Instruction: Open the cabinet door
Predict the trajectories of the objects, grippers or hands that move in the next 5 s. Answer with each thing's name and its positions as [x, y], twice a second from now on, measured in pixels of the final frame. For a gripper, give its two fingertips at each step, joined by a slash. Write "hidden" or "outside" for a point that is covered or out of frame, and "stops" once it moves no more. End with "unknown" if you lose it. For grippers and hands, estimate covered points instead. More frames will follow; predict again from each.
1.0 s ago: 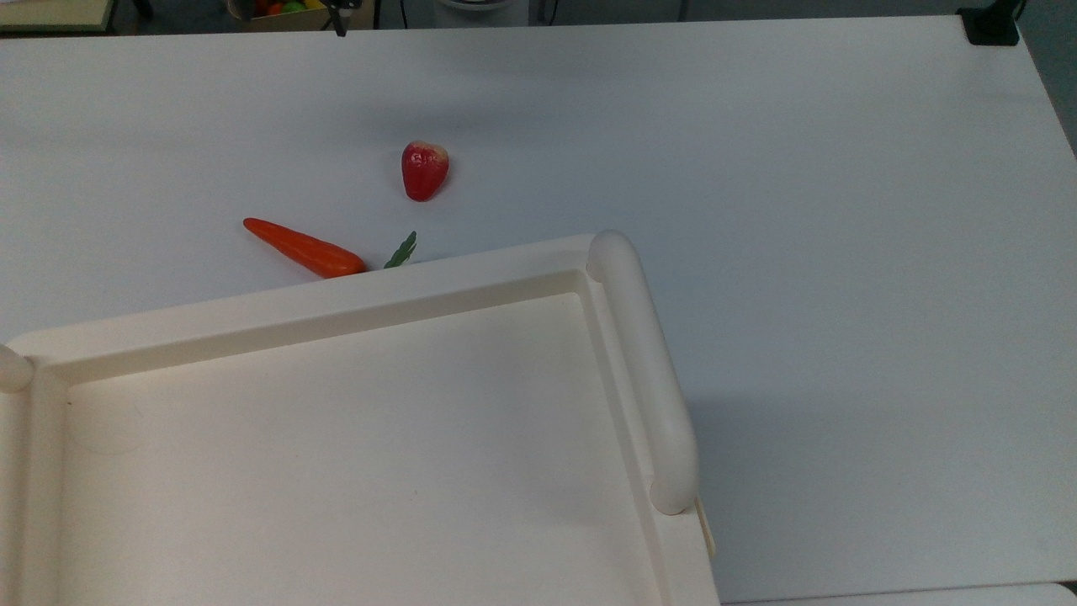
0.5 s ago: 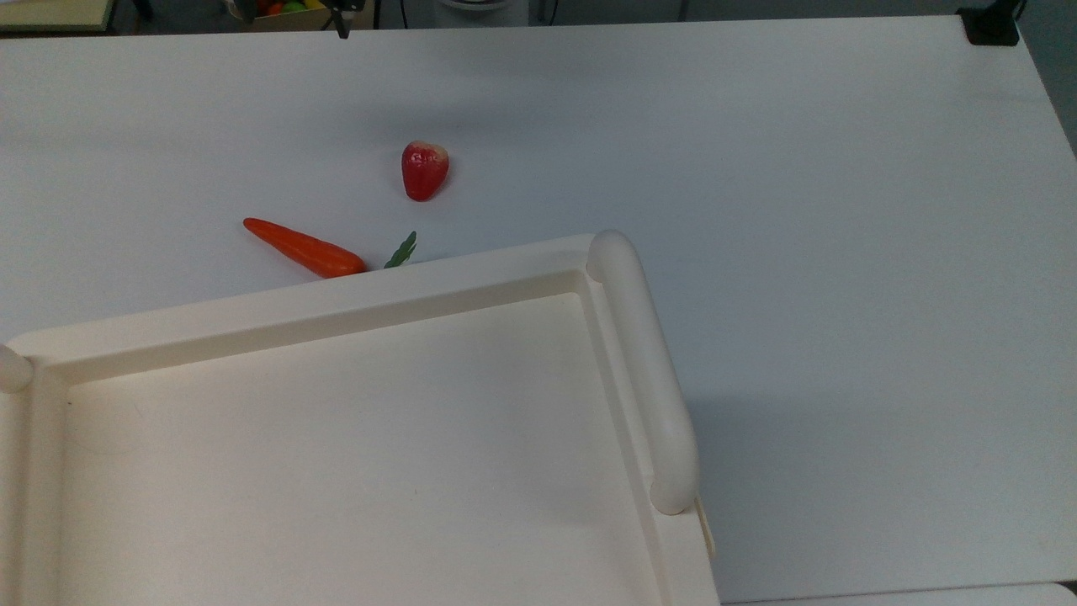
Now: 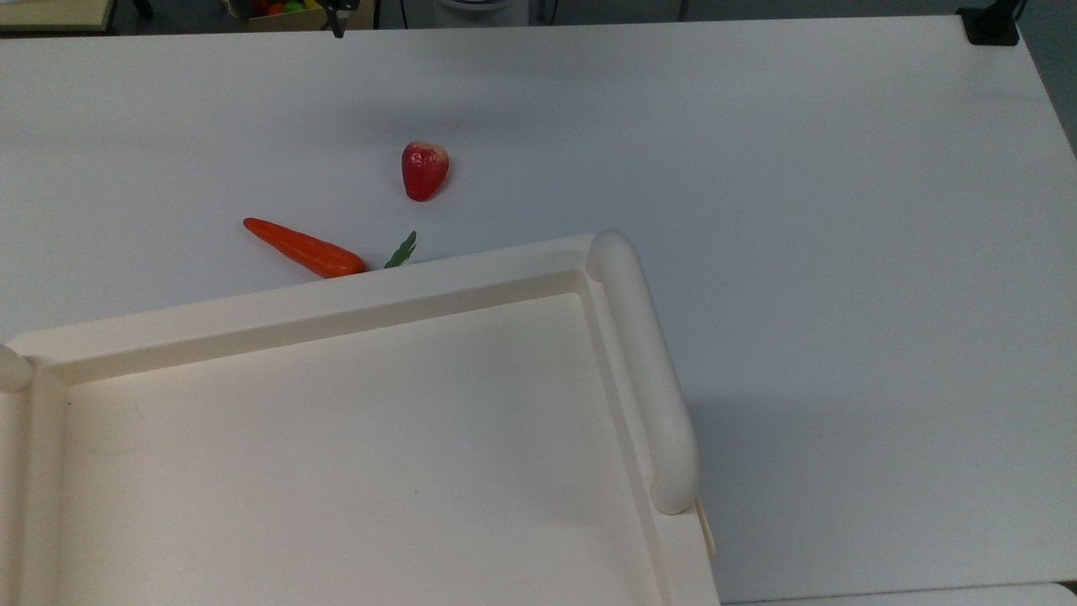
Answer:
gripper: [260, 16]/[346, 30] [245, 15]/[332, 22] [267, 27]/[350, 13] [270, 72]/[364, 55] [345, 146]/[453, 133] [433, 255]/[521, 259] [458, 309]/[523, 314] [493, 323]/[524, 324] [490, 330]/[528, 332] [482, 331]/[534, 334] [511, 335]/[530, 336]

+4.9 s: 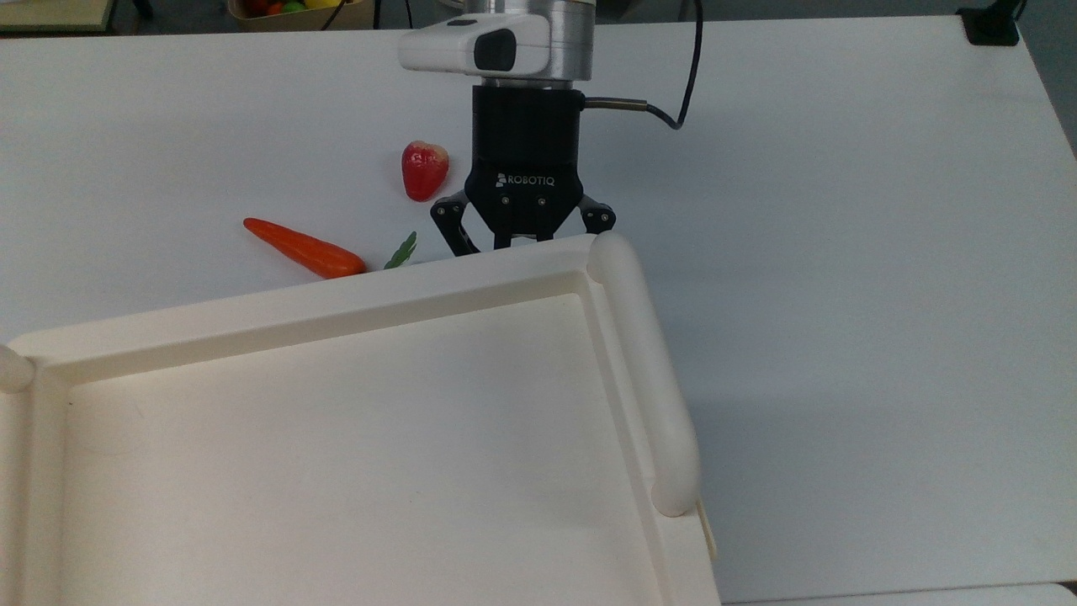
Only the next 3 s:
cream cabinet door: hidden hidden hidden [343, 304] [285, 256] [215, 232] [157, 232]
gripper: [503, 334]/[533, 335] [512, 334]/[529, 334] [503, 302]/[521, 303] [482, 259]/[499, 260] [349, 148]/[398, 155] [245, 19]/[332, 42] [252, 7]/[337, 28]

